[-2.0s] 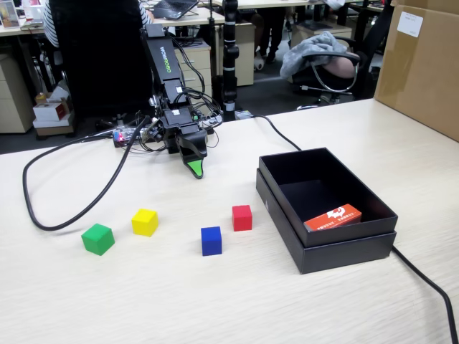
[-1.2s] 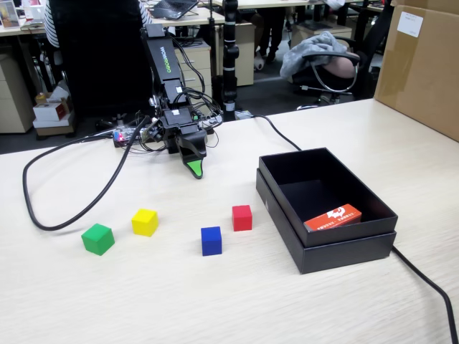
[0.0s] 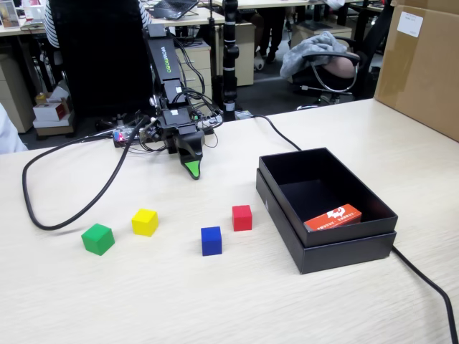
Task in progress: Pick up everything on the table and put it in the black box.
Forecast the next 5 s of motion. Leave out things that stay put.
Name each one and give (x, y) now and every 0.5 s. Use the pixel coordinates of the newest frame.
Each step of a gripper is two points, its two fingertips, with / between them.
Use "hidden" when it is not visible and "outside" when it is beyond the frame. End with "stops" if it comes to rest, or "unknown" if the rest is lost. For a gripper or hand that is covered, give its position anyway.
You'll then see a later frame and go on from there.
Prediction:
green cube: (98, 239) (98, 239) (98, 239) (98, 239) (98, 239) (98, 239) (145, 199) (233, 150) (279, 174) (292, 189) (294, 194)
black robot gripper: (196, 178)/(197, 159) (187, 171)/(191, 165) (153, 149)/(146, 153) (108, 178)/(90, 189) (102, 230)/(81, 252) (100, 234)/(82, 257) (143, 200)/(137, 212) (227, 158)/(237, 160) (275, 180)/(291, 180) (283, 184)/(308, 183) (243, 180)/(262, 182)

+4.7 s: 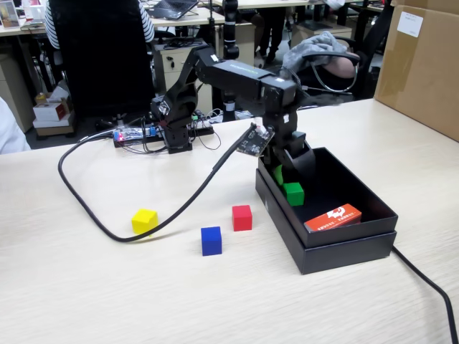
yellow cube: (145, 222) (145, 222) (145, 222) (145, 222) (145, 223) (154, 214) (199, 170) (244, 126) (280, 144) (303, 174) (303, 179)
black robot gripper: (282, 183)/(311, 183) (217, 177)/(230, 182) (151, 171)/(150, 181) (149, 190)/(145, 203) (147, 209)/(140, 224) (153, 216)/(147, 232) (195, 175)/(201, 183) (237, 134)/(255, 135) (275, 151)/(293, 150) (299, 179)/(316, 179) (299, 183)/(316, 184)

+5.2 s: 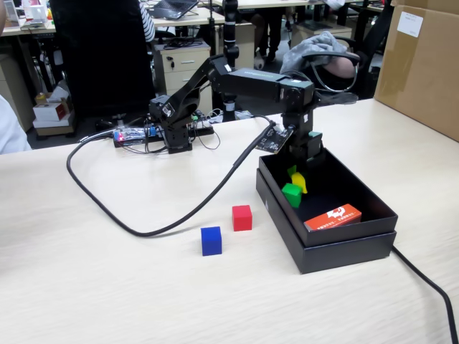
yellow cube: (301, 183) (306, 189) (306, 189) (306, 189) (306, 189) (306, 189) (306, 189) (306, 189) (306, 189) (308, 190) (317, 189)
blue cube: (212, 241) (212, 241) (212, 241) (212, 241) (212, 241) (212, 240) (212, 239) (252, 172) (288, 156) (301, 170) (302, 182)
black robot gripper: (298, 186)/(314, 188) (283, 157)/(316, 156) (225, 153)/(237, 153) (205, 180)/(210, 190) (205, 218)/(208, 237) (207, 227)/(209, 246) (208, 235)/(209, 254) (247, 175)/(259, 183) (282, 162)/(299, 164) (296, 175)/(314, 177) (294, 183)/(317, 188)

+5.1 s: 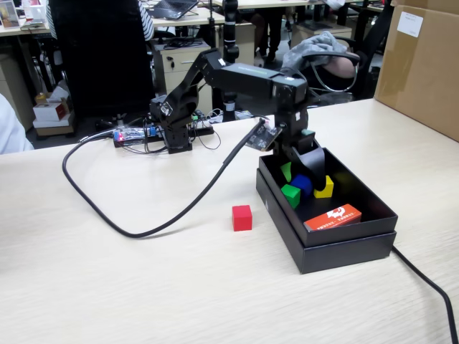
red cube: (242, 218) (242, 218) (242, 218) (242, 218) (242, 217) (246, 211) (268, 197) (291, 182) (297, 180) stops
black robot gripper: (290, 182)/(321, 190) (271, 150)/(297, 144) (234, 168)/(248, 175) (236, 199)/(249, 214) (238, 215)/(247, 231) (242, 211)/(249, 222) (264, 199)/(275, 206) (286, 186)/(302, 189) (260, 156)/(278, 150) (222, 133)/(238, 117) (194, 152)/(197, 131)

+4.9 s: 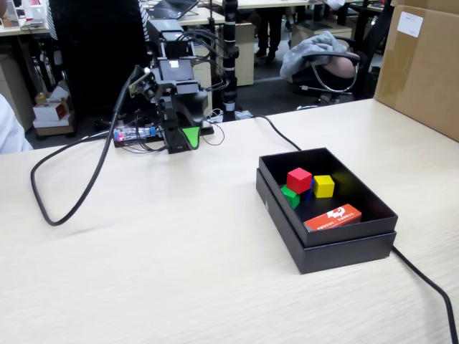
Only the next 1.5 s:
black robot gripper: (195, 148)/(199, 127) (188, 168)/(189, 146) (186, 179)/(189, 156) (187, 181)/(190, 158)

